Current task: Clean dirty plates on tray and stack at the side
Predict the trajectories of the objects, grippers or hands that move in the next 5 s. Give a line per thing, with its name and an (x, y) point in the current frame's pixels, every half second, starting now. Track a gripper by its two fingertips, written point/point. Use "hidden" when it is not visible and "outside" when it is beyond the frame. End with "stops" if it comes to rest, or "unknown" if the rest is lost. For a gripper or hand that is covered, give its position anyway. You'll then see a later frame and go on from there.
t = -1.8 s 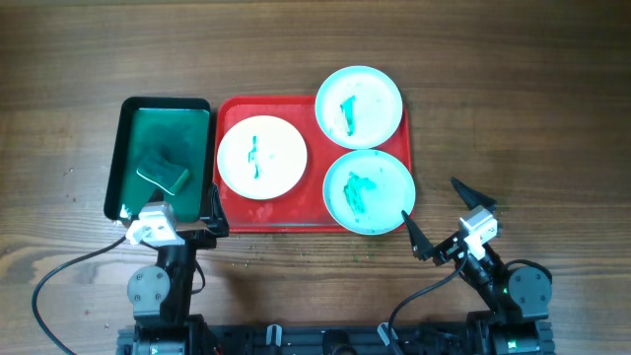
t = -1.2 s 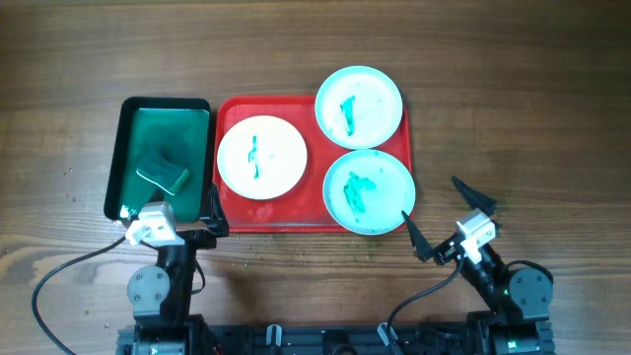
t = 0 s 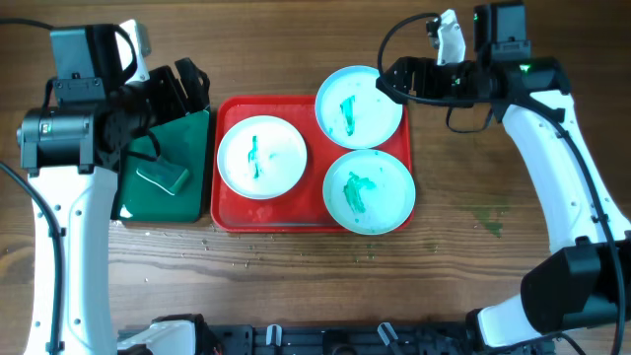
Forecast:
green sponge: (163, 173) (163, 173) (163, 173) (164, 173) (165, 174) (202, 143) (239, 156) (263, 157) (270, 146) (193, 107) (187, 101)
white plate: (262, 157) (261, 157) (260, 157) (259, 157) (259, 157) (258, 159) (261, 161) (263, 156) (266, 151) (266, 159) (299, 138)
robot's left gripper: (153, 98)/(205, 80) (119, 142)/(154, 112) (121, 144)/(145, 124) (151, 156)/(155, 152) (159, 174)/(164, 167) (185, 130)/(185, 130) (242, 153)/(243, 153) (280, 157)/(280, 157) (274, 160)/(274, 160) (216, 113)/(216, 113) (169, 103)/(169, 103)
robot's right gripper: (377, 84)/(415, 86) (302, 144)/(319, 141) (299, 146)/(299, 146) (298, 147)/(298, 147) (298, 147)/(298, 147) (295, 150)/(296, 150) (301, 152)/(302, 152) (307, 150)/(307, 150) (307, 151)/(307, 151) (304, 158)/(304, 158) (325, 121)/(326, 121)

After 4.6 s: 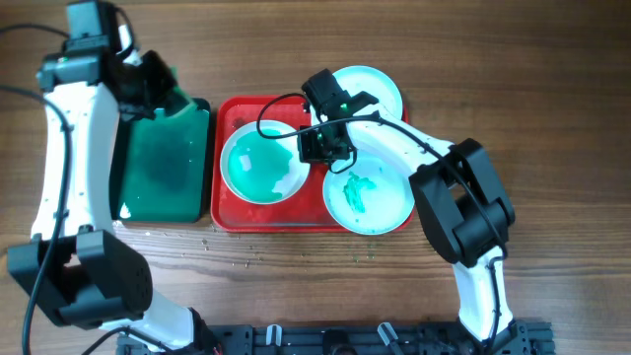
green sponge: (174, 98) (190, 102) (207, 105) (222, 108) (228, 107) (234, 107) (235, 106) (234, 106) (250, 150) (275, 175) (265, 159)
white plate: (265, 162) (307, 133) (349, 103) (389, 85) (421, 113) (454, 141) (460, 147) stops
pale green plate: (369, 191) (369, 191) (369, 191) (369, 191) (369, 191) (369, 191) (331, 179) (283, 165) (276, 170) (271, 167) (270, 164)
robot's left gripper: (176, 91)/(177, 91) (170, 103)/(170, 103) (170, 106)/(170, 105) (218, 96)/(218, 96) (219, 89)/(219, 89) (230, 94)/(230, 94) (230, 94)/(230, 94) (227, 94)/(227, 94) (225, 135)/(225, 135) (296, 195)/(296, 195) (248, 151)/(248, 151)
robot's right gripper: (306, 157)/(307, 157) (319, 120)/(319, 119) (307, 110)/(307, 110) (475, 80)/(476, 80) (494, 166)/(504, 173) (411, 185)/(427, 188) (411, 190)/(412, 190) (329, 153)/(329, 153) (313, 158)/(314, 158) stops

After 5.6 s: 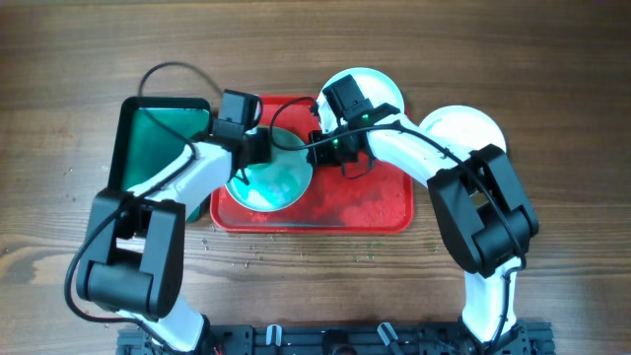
green sponge: (260, 148) (199, 110) (201, 114) (200, 112) (200, 110) (200, 108) (200, 109) (200, 111) (201, 115) (201, 113) (207, 118)
pale green plate: (268, 169) (266, 177) (286, 155) (310, 140) (381, 155) (480, 136) (469, 142) (460, 146) stops
pale blue plate: (361, 109) (361, 109) (361, 109) (361, 109) (361, 109) (359, 115) (355, 130) (339, 150) (289, 183) (284, 180) (266, 164)
robot's left gripper: (256, 144)/(256, 144) (189, 105)/(190, 105) (190, 110)/(190, 110) (190, 107)/(190, 107) (189, 104)/(189, 104) (189, 103)/(189, 103) (189, 105)/(189, 104) (189, 107)/(189, 107) stops
robot's right gripper: (309, 159)/(309, 159) (303, 168)/(311, 168) (343, 134)/(344, 134) (328, 115)/(329, 115) (463, 100)/(463, 101) (488, 152)/(512, 172) (394, 129)/(410, 132) (382, 156)/(383, 156) (318, 151)/(338, 138) (300, 155)/(308, 146) (302, 157)/(312, 156)

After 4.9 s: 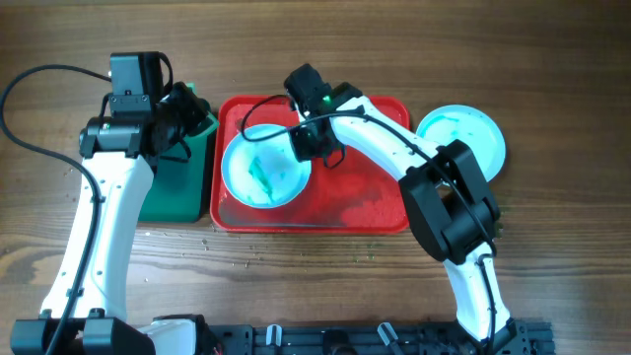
green sponge: (201, 113) (230, 137) (248, 152) (250, 154) (252, 156) (268, 153) (259, 144) (181, 136) (166, 135) (167, 137) (166, 151)
pale blue plate: (266, 166) (265, 160) (265, 155) (266, 154) (267, 153) (267, 153) (281, 146) (315, 125) (325, 112) (459, 90) (481, 102)
robot's left gripper: (190, 109)/(190, 109) (202, 121)/(202, 121) (244, 150)/(244, 150) (260, 163)/(261, 163) (252, 167)/(252, 167) (253, 132)/(253, 132) (235, 148)/(235, 148) (153, 120)/(153, 120) (155, 121)/(155, 121) (156, 124)/(156, 124) (156, 140)/(157, 140)
robot's right gripper: (306, 152)/(307, 152) (305, 153)/(305, 153) (305, 152)/(305, 152) (304, 152)/(304, 152) (304, 153)/(304, 153) (306, 152)/(306, 152) (305, 152)/(306, 152) (349, 121)/(350, 121) (350, 97)/(350, 97) (497, 97)/(497, 98) (487, 158)/(495, 164)

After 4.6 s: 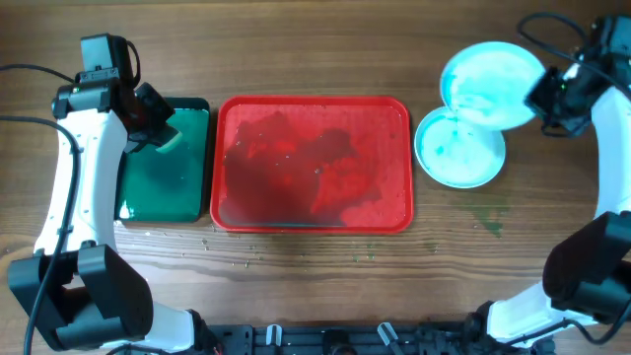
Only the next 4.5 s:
green sponge: (167, 138) (166, 154) (166, 170) (166, 177) stops
pale blue plate: (493, 85) (478, 107) (463, 128) (457, 137) stops
robot's left gripper: (156, 124)/(156, 124) (156, 147)/(156, 147) (124, 159)/(171, 135) (128, 159)/(173, 133) (128, 159)/(174, 133) (129, 159)/(174, 133) (126, 156)/(172, 130) (142, 174)/(195, 167) (157, 189)/(208, 185) (157, 189)/(208, 185)
robot's right gripper: (534, 108)/(534, 108) (465, 160)/(479, 169) (452, 126)/(478, 137) (416, 119)/(464, 124) (434, 167)/(492, 141) (422, 193)/(473, 175) stops

